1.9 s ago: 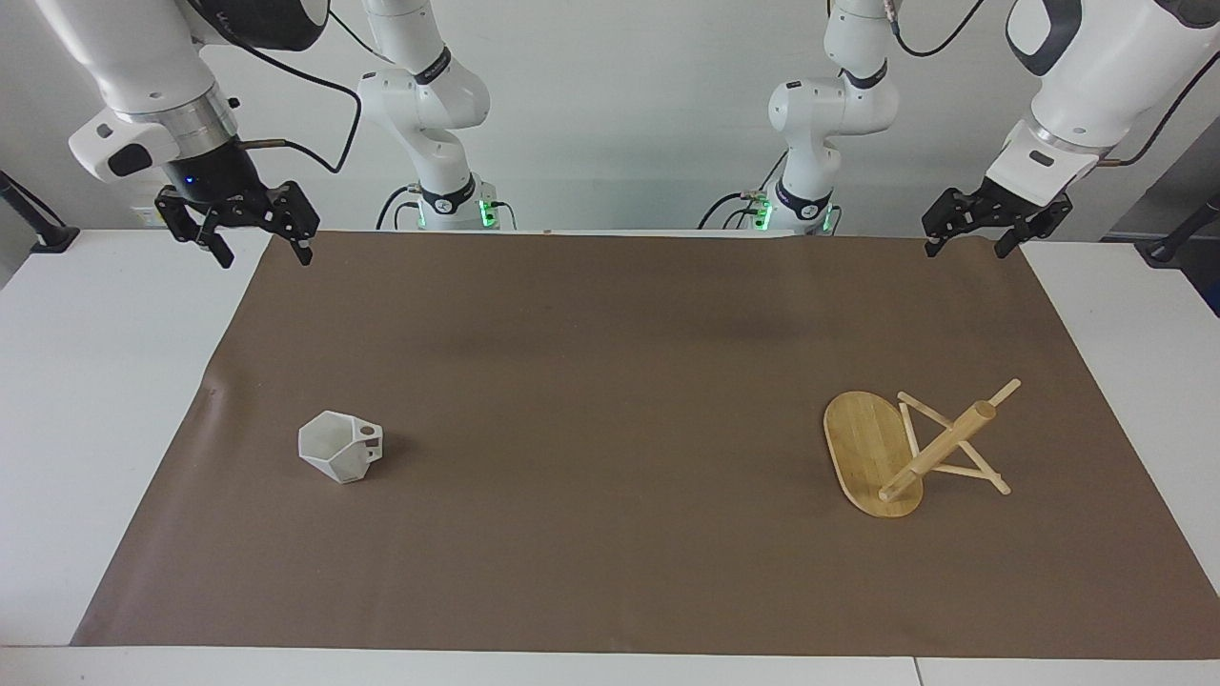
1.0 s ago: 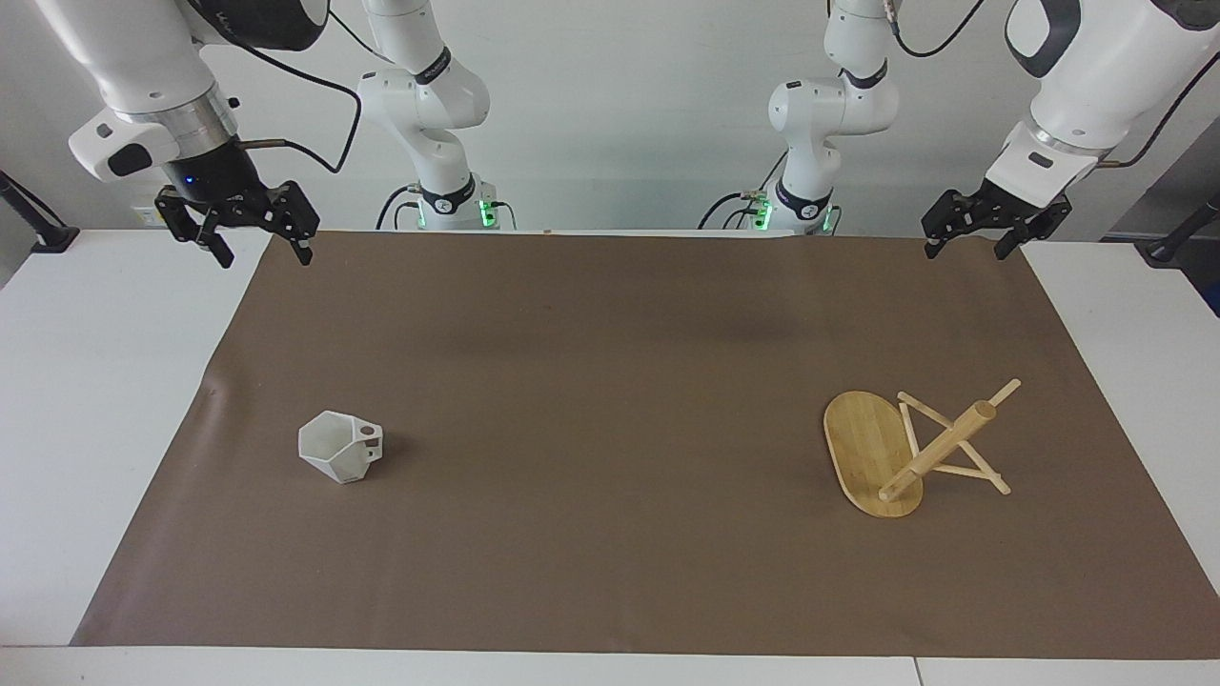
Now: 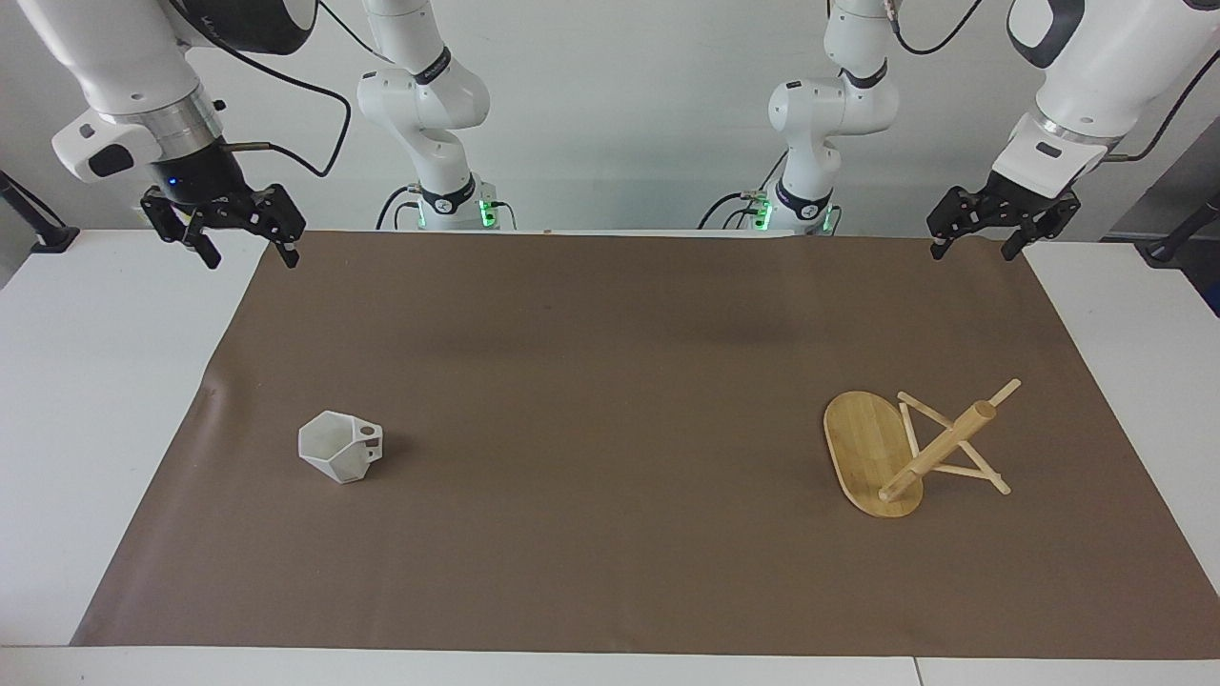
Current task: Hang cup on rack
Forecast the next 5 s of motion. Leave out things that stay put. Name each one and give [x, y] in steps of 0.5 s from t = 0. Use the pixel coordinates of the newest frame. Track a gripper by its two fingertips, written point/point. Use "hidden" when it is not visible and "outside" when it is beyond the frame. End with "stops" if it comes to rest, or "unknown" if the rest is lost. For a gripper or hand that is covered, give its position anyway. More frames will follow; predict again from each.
robot's right gripper: [218, 263]/[290, 263] [218, 266]/[290, 266] [220, 281]/[291, 281] [216, 314]/[286, 315] [234, 368]/[301, 370] [241, 413]/[307, 411] [250, 436]/[314, 434] [260, 440]/[322, 438] [264, 442]/[325, 440] [271, 444]/[321, 442] [283, 446]/[318, 445]

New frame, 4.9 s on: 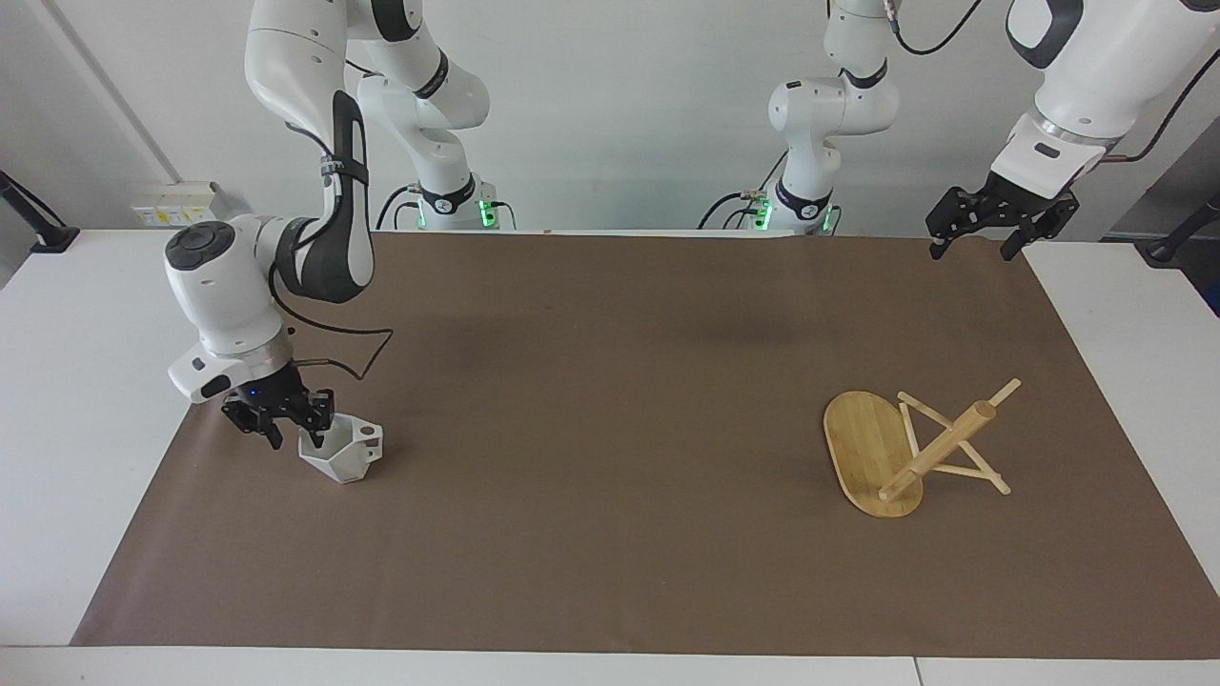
white hexagonal cup: [339, 446] [339, 446] [339, 446] [339, 448] [339, 452] [354, 452] [421, 445] [528, 415] [629, 351] [694, 303] [737, 278]
robot's left gripper: [939, 253]/[1006, 253] [939, 253]/[1006, 253] [938, 253]/[1005, 253] [938, 253]/[1005, 253] [938, 253]/[1004, 253] [938, 253]/[1005, 253] [939, 254]/[1005, 252] [938, 255]/[1003, 251] [934, 261]/[991, 247] [913, 275]/[948, 248] [890, 281]/[904, 245]
robot's right gripper: [280, 446]/[318, 444] [287, 447]/[316, 446] [291, 447]/[312, 446] [298, 447]/[306, 447] [301, 448]/[305, 447] [312, 449]/[315, 449] [373, 442]/[376, 442] [496, 419]/[499, 418] [595, 352]/[597, 351] [654, 304]/[656, 303] [693, 281]/[695, 280]

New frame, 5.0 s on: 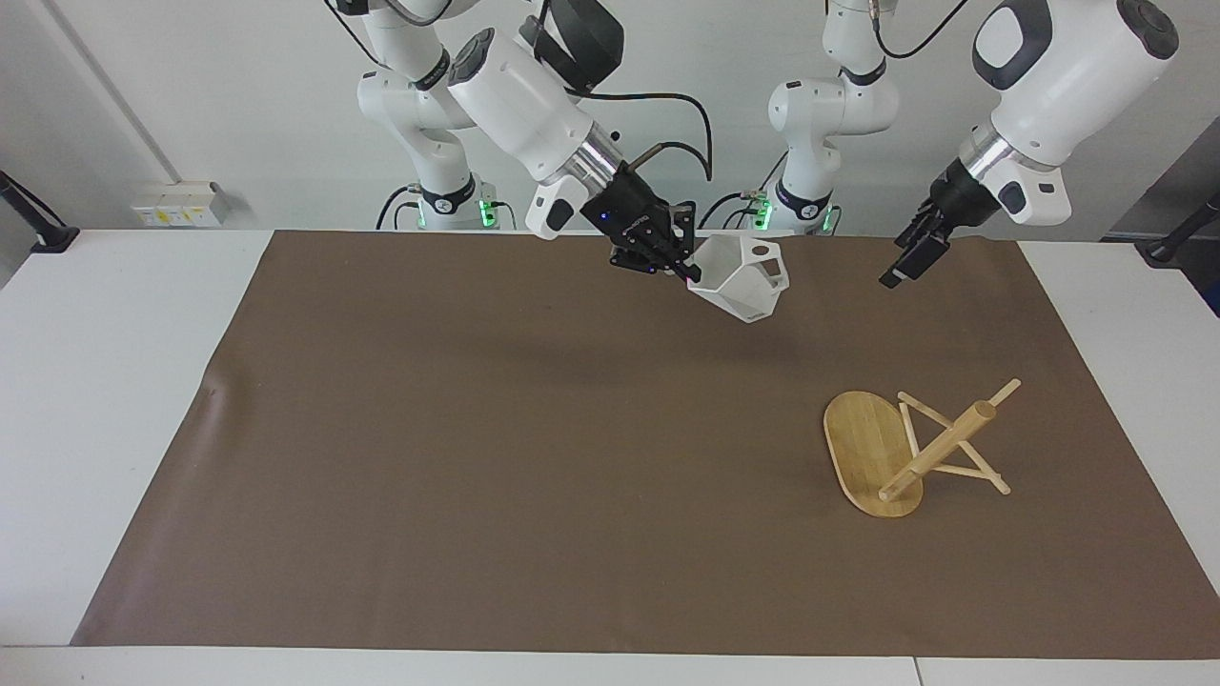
white hexagonal cup: [740, 276] [770, 267] [776, 263] [776, 263] [776, 263] [781, 263] [782, 263] [782, 263] [783, 263] [785, 265] [792, 283]
robot's left gripper: [889, 281]/[902, 245] [872, 292]/[867, 248] [852, 317]/[835, 265] [843, 320]/[825, 266] [823, 312]/[807, 258] [806, 302]/[791, 248] [802, 303]/[785, 250] [801, 303]/[782, 250] [797, 300]/[782, 261] [797, 298]/[781, 259] [813, 315]/[789, 276]
robot's right gripper: [695, 280]/[697, 278] [724, 272]/[726, 271] [731, 268]/[734, 267] [731, 268]/[734, 267] [732, 269]/[734, 268] [738, 269]/[740, 267] [738, 269]/[740, 268] [738, 270]/[740, 269] [738, 270]/[740, 269] [736, 271]/[744, 267] [701, 287]/[751, 258]

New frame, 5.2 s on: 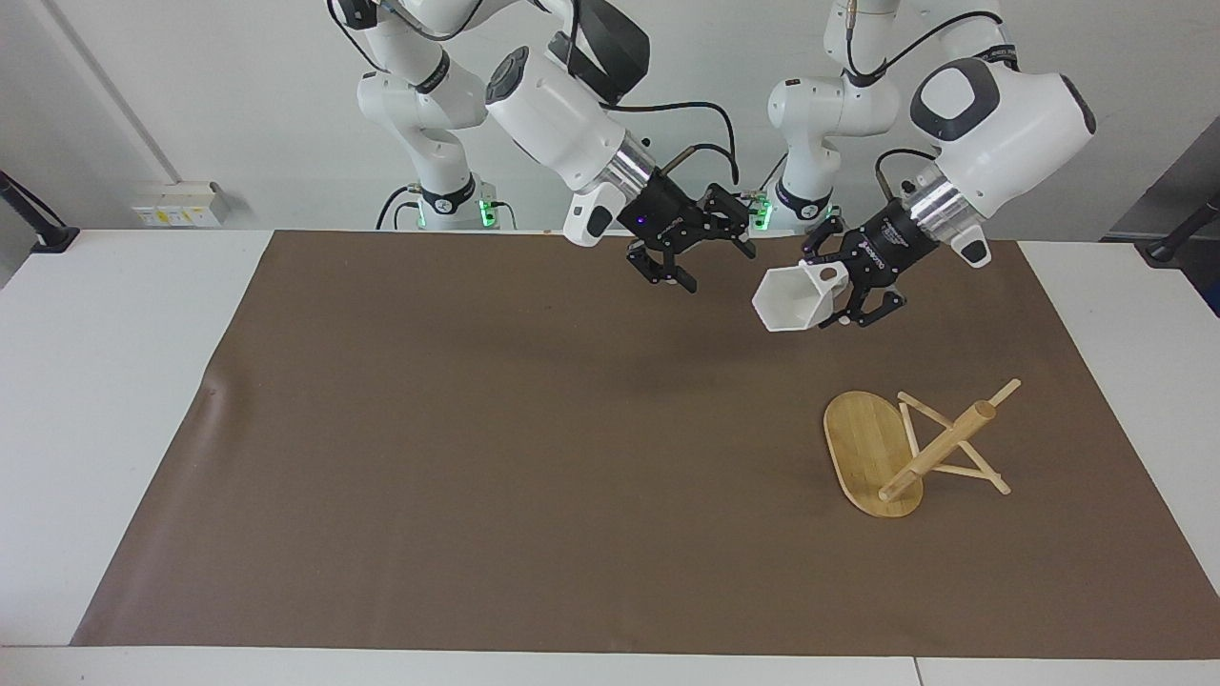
white hexagonal cup: [799, 297] [823, 345] [850, 386] [861, 409] [867, 420] [875, 425] [890, 430] [903, 434] [907, 437] [911, 438] [917, 438]
robot's left gripper: [822, 325]/[793, 287] [840, 357]/[805, 325] [864, 388]/[824, 363] [870, 406]/[828, 386] [876, 414]/[834, 396] [878, 420]/[836, 402] [895, 422]/[853, 407] [907, 425]/[866, 411] [911, 427]/[871, 415] stops
robot's right gripper: [697, 287]/[751, 255] [642, 294]/[698, 265] [454, 286]/[513, 258] [353, 296]/[422, 280] [247, 298]/[320, 290] [220, 294]/[293, 289] [219, 280]/[291, 278] [235, 262]/[306, 262] [225, 264]/[296, 265] [203, 269]/[275, 273] [203, 268]/[275, 272]

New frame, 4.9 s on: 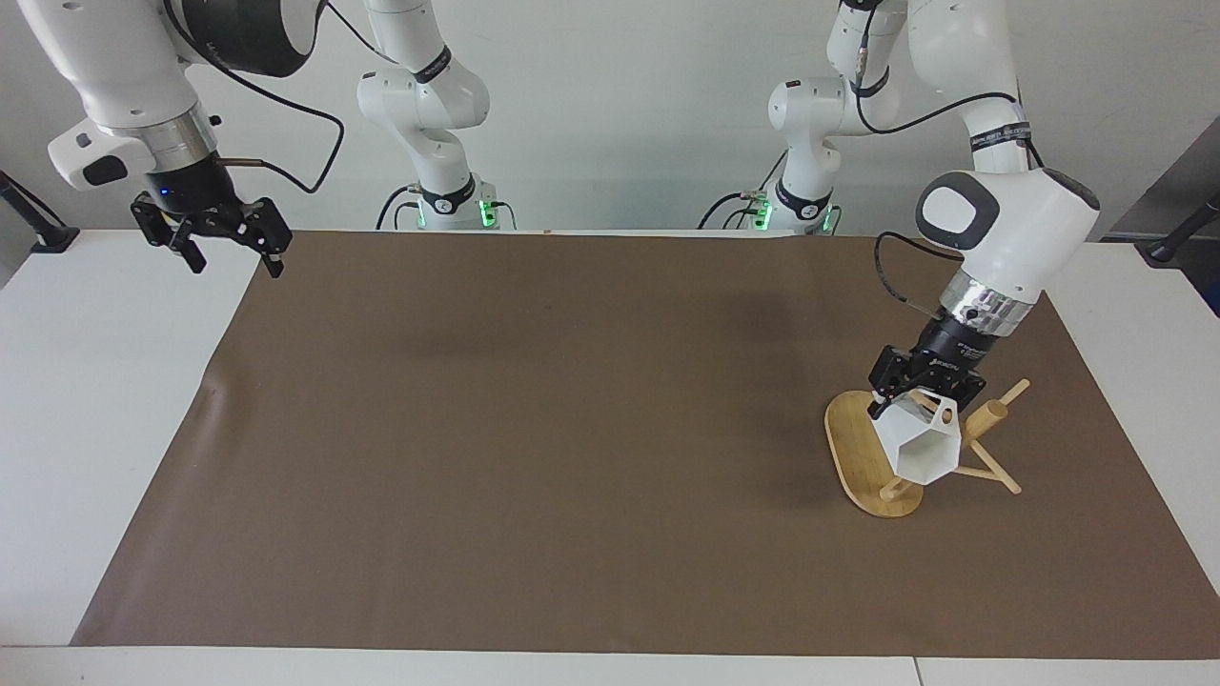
robot's left gripper: [917, 427]/[878, 417] [916, 427]/[877, 417] [914, 426]/[875, 416] [909, 426]/[870, 416] [896, 425]/[857, 414] [901, 423]/[853, 409] [906, 399]/[853, 382] [921, 360]/[865, 337] [911, 348]/[861, 307] [937, 337]/[913, 291] [941, 311]/[959, 279]

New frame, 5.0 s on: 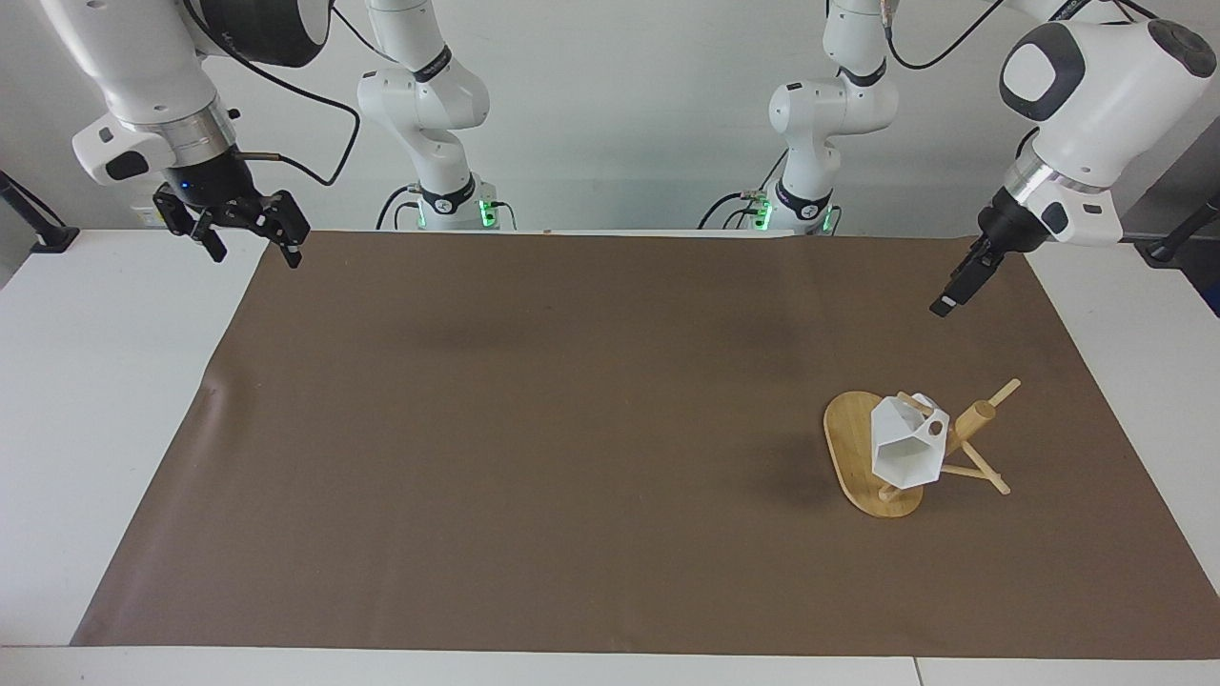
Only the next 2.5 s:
robot's left gripper: [941, 310]/[960, 279] [944, 278]/[991, 263] [946, 252]/[1005, 249] [952, 236]/[1017, 237] stops

